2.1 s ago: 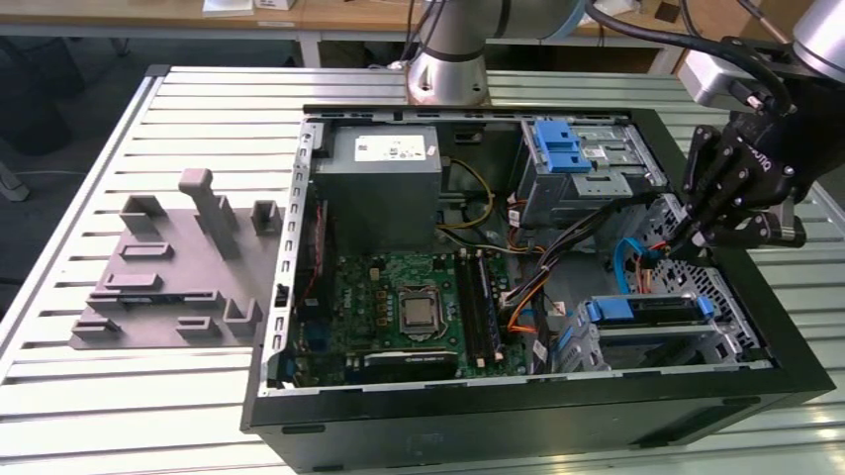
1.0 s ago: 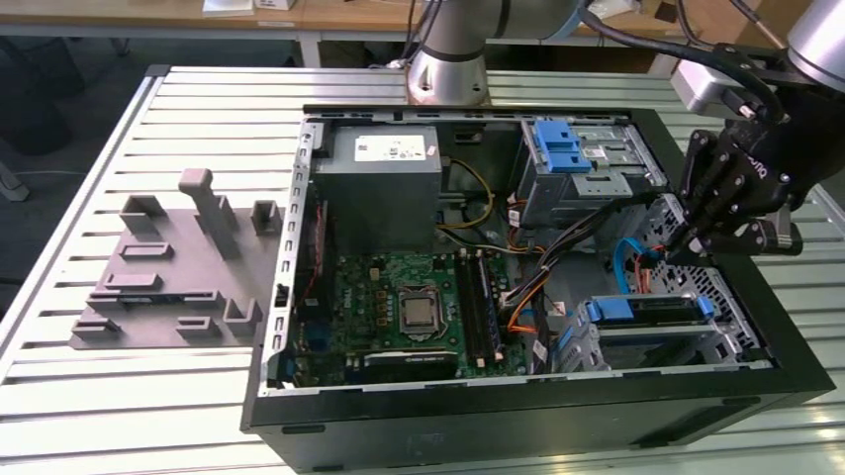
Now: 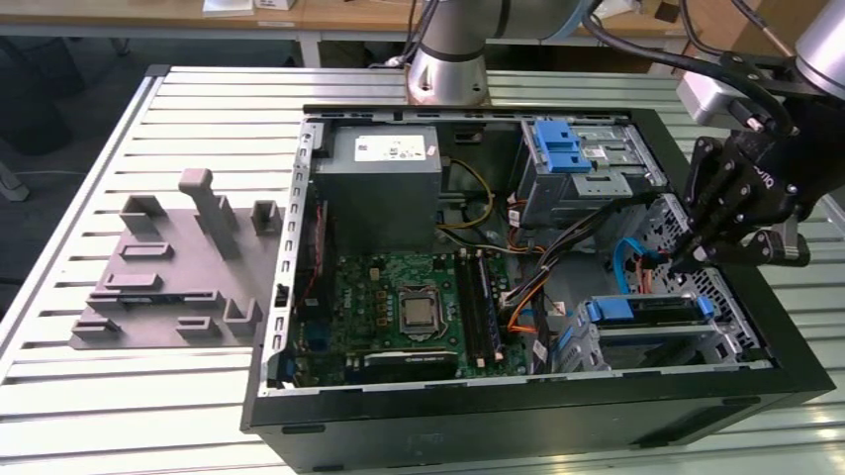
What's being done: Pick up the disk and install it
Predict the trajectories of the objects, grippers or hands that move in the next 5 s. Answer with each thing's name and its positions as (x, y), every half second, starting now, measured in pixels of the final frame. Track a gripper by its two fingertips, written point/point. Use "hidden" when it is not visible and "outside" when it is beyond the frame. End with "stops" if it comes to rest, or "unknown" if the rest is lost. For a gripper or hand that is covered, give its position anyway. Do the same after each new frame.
gripper: (683, 257)/(685, 263) (685, 261)/(687, 267) (686, 268)/(689, 274) (688, 274)/(691, 281) (691, 282)/(694, 289) (692, 287)/(695, 294) (686, 288)/(690, 295) (683, 290)/(687, 296) (680, 291)/(683, 298) stops

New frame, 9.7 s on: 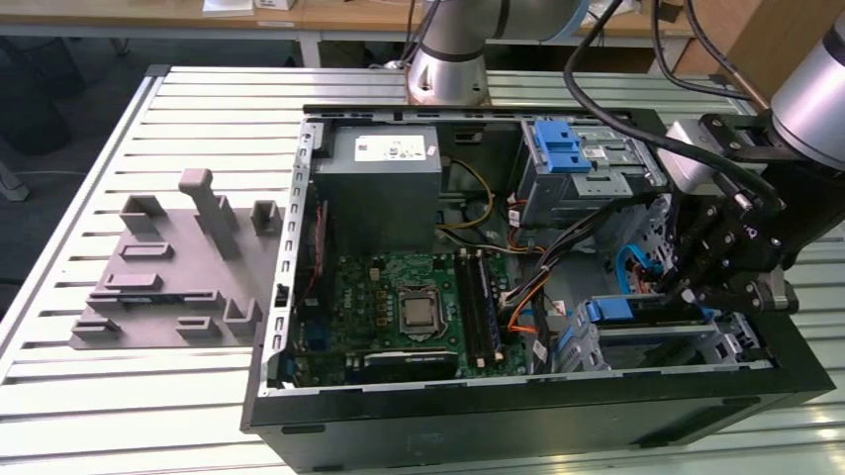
gripper: (670, 291)/(673, 298) (672, 284)/(679, 298) (677, 288)/(677, 289) (677, 287)/(678, 288) (677, 287)/(678, 288) (678, 287)/(678, 288) (680, 284)/(681, 285) (684, 280)/(684, 280) (684, 276)/(684, 276) (673, 275)/(673, 276) (671, 271)/(671, 272)

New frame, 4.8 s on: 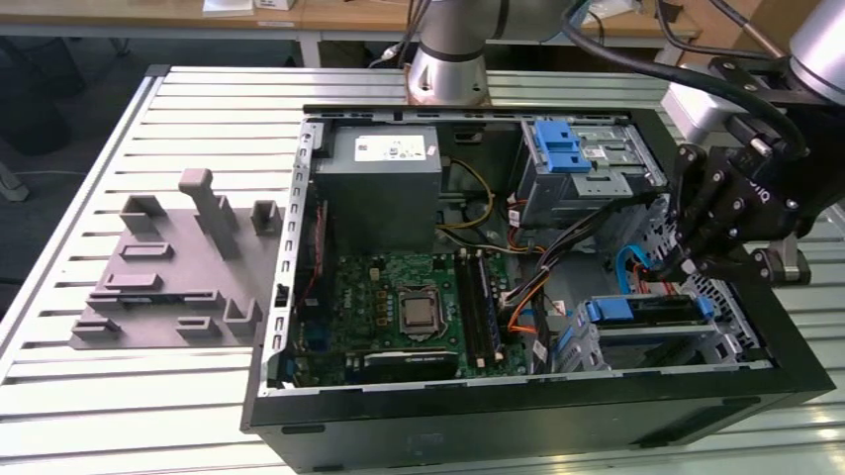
gripper: (671, 273)/(672, 274) (668, 268)/(668, 269) (660, 264)/(664, 271) (656, 261)/(663, 276) (653, 262)/(660, 276) (650, 264)/(657, 278) (652, 268)/(655, 275) (651, 272)/(654, 279) (653, 279)/(656, 286) (653, 283)/(656, 290) (653, 286)/(656, 293)

